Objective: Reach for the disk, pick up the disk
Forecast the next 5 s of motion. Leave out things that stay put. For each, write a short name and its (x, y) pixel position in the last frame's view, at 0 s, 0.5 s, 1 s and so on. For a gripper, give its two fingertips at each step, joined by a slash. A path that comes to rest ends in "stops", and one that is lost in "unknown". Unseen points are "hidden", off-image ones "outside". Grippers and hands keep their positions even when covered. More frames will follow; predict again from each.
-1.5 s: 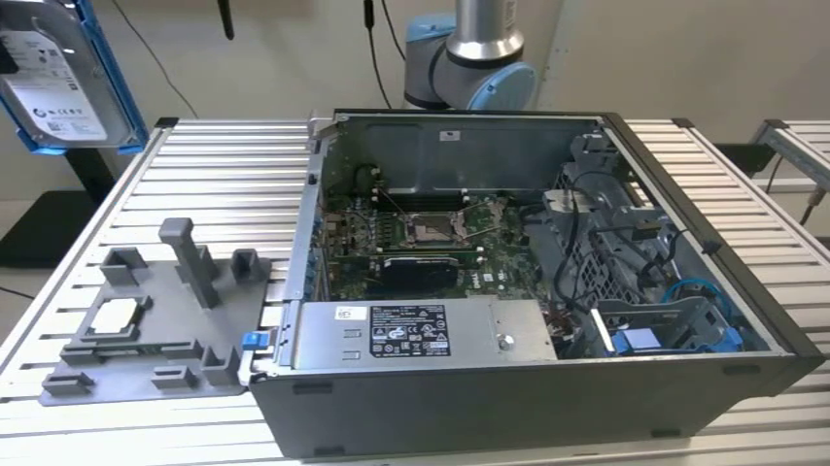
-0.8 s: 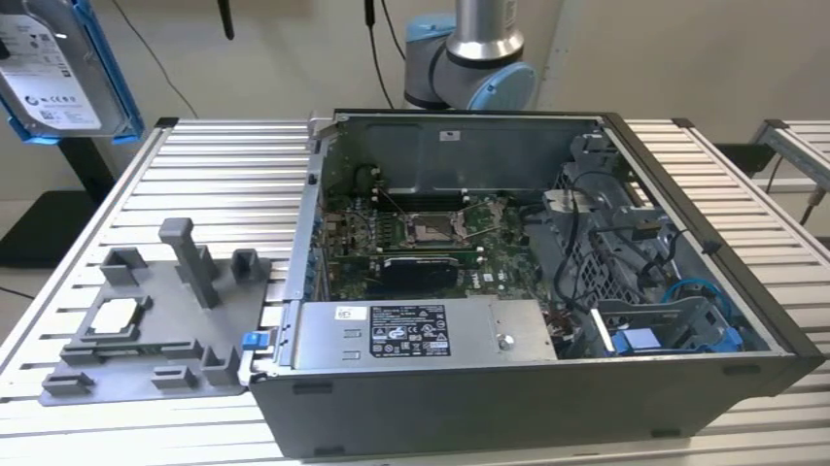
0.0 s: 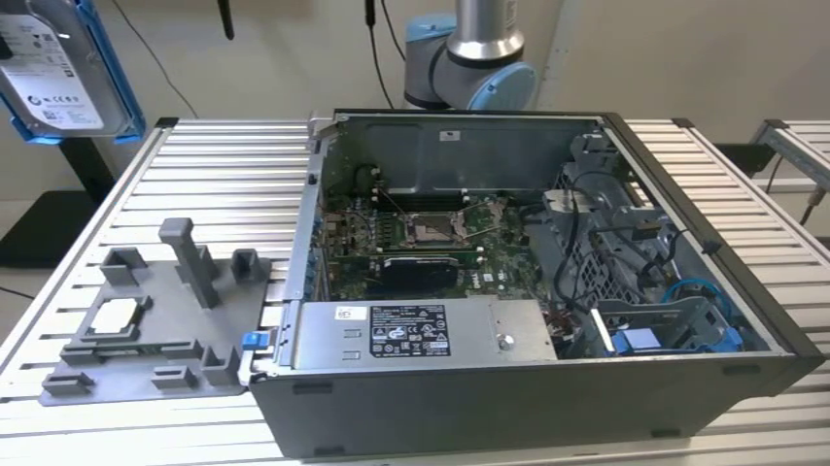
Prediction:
hard disk in blue caddy: (53, 61) (63, 61) (73, 61) (83, 61) (95, 61) (104, 61) (113, 61) (124, 61) (132, 61) (145, 61) (161, 61)
gripper: (13, 52)/(13, 52) (23, 52)/(23, 52) (36, 52)/(36, 52) (48, 52)/(48, 52) (59, 52)/(59, 52) (71, 52)/(71, 52) (81, 52)/(81, 52) (90, 52)/(90, 52) (99, 52)/(99, 52) (113, 52)/(113, 52) (129, 52)/(129, 52)

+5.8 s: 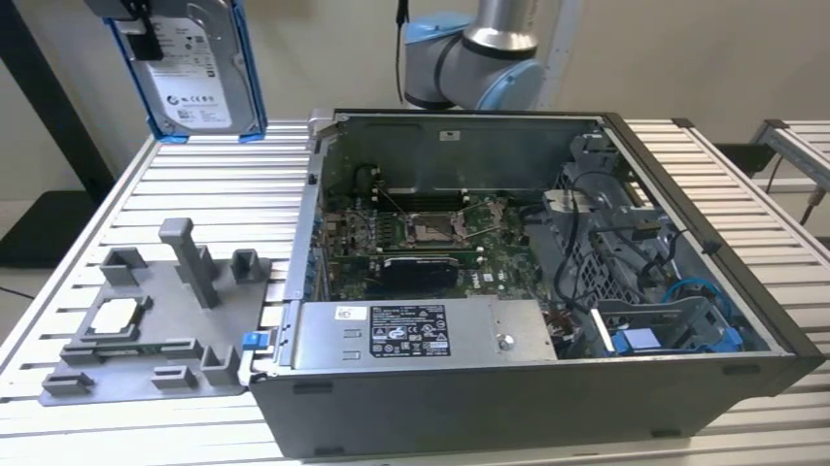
hard disk in blue caddy: (188, 61) (204, 61) (220, 61) (240, 61) (257, 61) (274, 61) (291, 61) (308, 61) (330, 61) (354, 61) (368, 61)
gripper: (159, 53)/(159, 53) (177, 53)/(177, 53) (194, 53)/(194, 53) (213, 53)/(213, 53) (230, 53)/(230, 53) (248, 53)/(248, 53) (267, 53)/(267, 53) (286, 53)/(286, 53) (306, 53)/(306, 53) (329, 54)/(329, 54) (353, 54)/(353, 54)

